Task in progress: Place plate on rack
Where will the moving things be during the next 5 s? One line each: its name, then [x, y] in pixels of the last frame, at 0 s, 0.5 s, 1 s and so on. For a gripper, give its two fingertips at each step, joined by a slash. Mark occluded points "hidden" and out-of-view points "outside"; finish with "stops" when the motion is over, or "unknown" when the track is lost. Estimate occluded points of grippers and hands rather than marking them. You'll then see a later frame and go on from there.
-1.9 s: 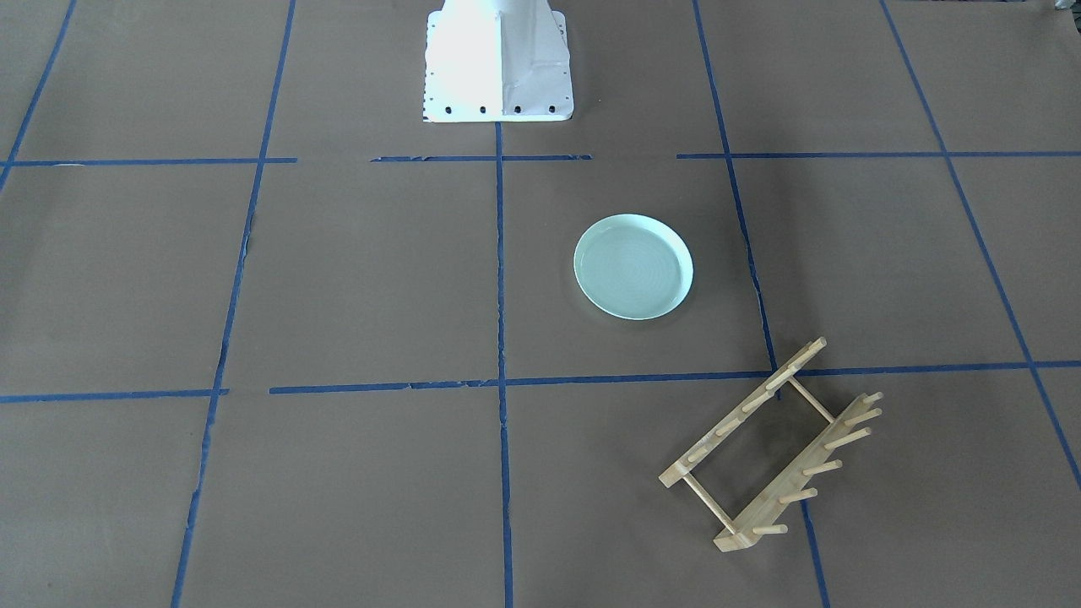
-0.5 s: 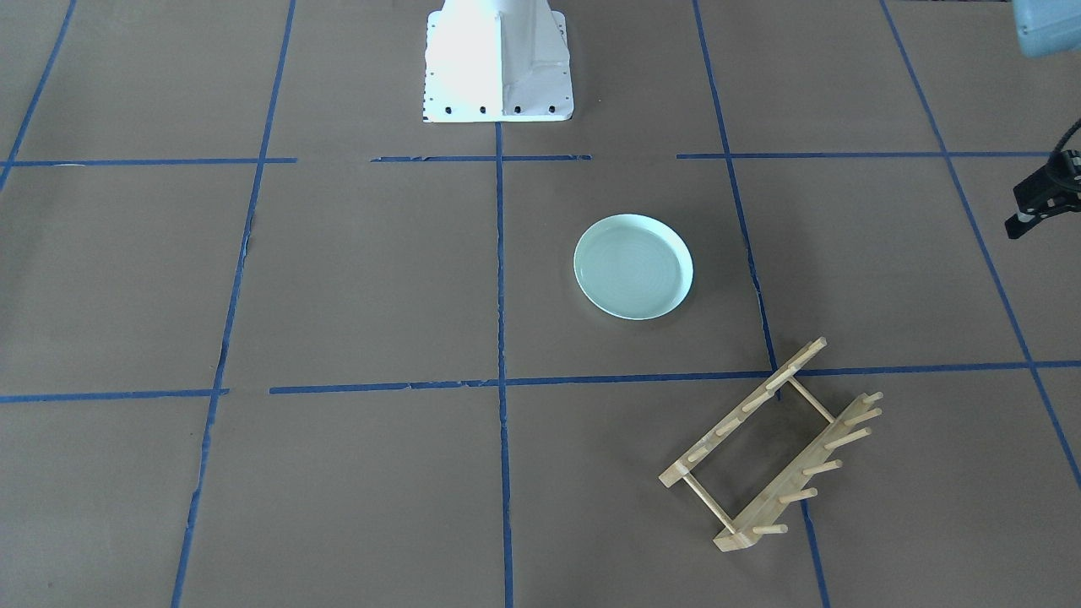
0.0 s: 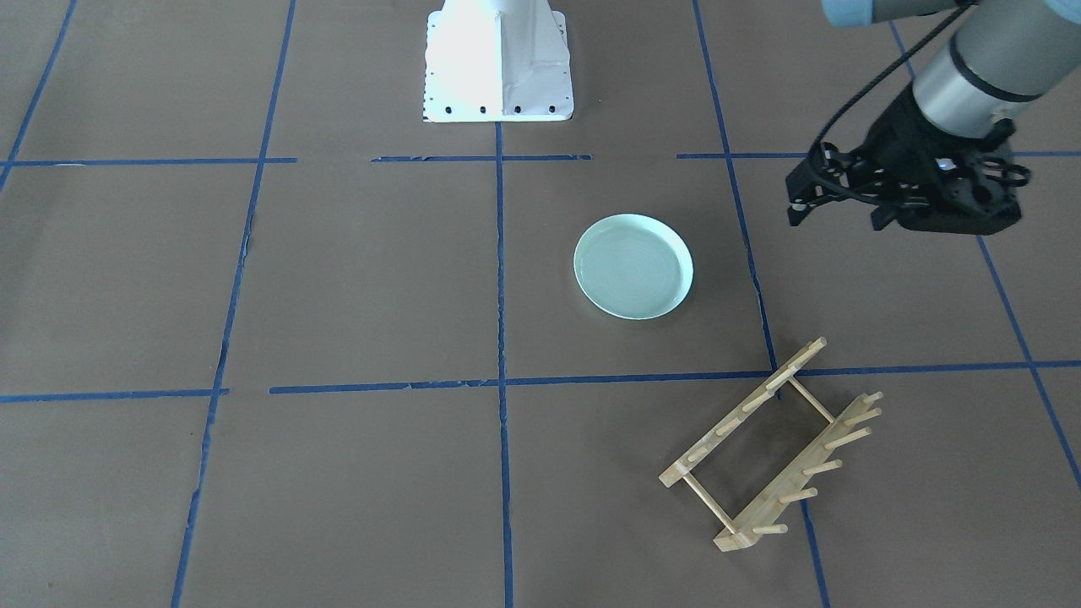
pale green plate: [633, 267] [633, 267] [633, 267] [633, 267] [633, 267] [633, 267] [633, 267] [648, 261] [676, 249] [705, 239] [748, 243]
robot's left gripper: [874, 225]/[798, 220] [729, 218]/[660, 221] [658, 243]/[596, 251] [627, 265]/[571, 273] [613, 267]/[563, 274] [603, 267]/[559, 272] [591, 270]/[569, 273] [586, 271]/[575, 273] [583, 260]/[580, 261] [654, 229]/[652, 229] [762, 190]/[760, 190]

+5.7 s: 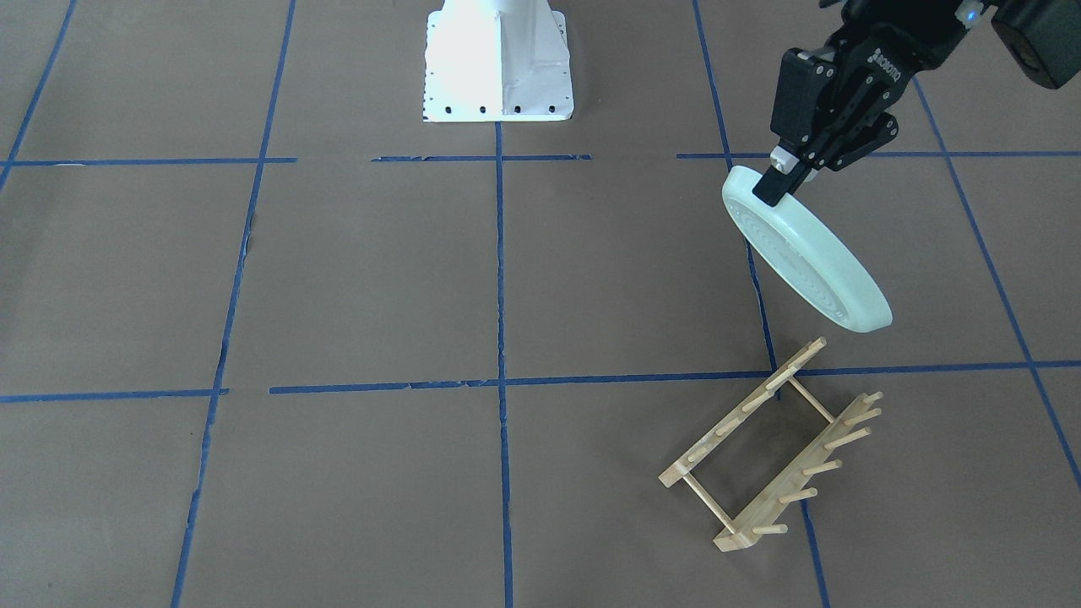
pale green plate: [806, 250] [812, 361] [841, 420] [831, 440] [814, 452] [798, 463] [793, 463] [788, 464] [778, 464] [764, 467] [758, 476]
robot's left gripper: [768, 228]/[767, 227] [804, 317]/[803, 316] [854, 378]/[854, 377] [846, 409]/[846, 409] [821, 426]/[821, 426] [799, 430]/[799, 430] [780, 427]/[780, 426] [783, 436]/[783, 435] [784, 445]/[784, 445] [784, 447]/[777, 442] [813, 453]/[785, 443]

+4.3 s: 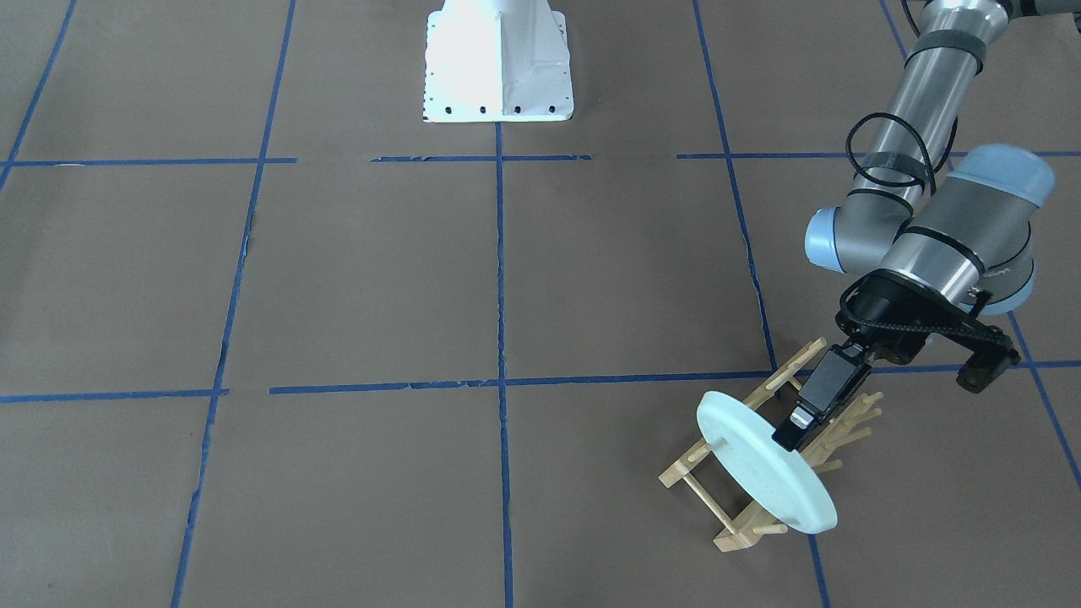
robot's left gripper: [783, 448]/[780, 446] [798, 448]/[780, 438] [861, 439]/[813, 428] [960, 365]/[885, 351] [1042, 336]/[954, 322] outside/[1045, 298] outside/[1072, 261] outside outside stops

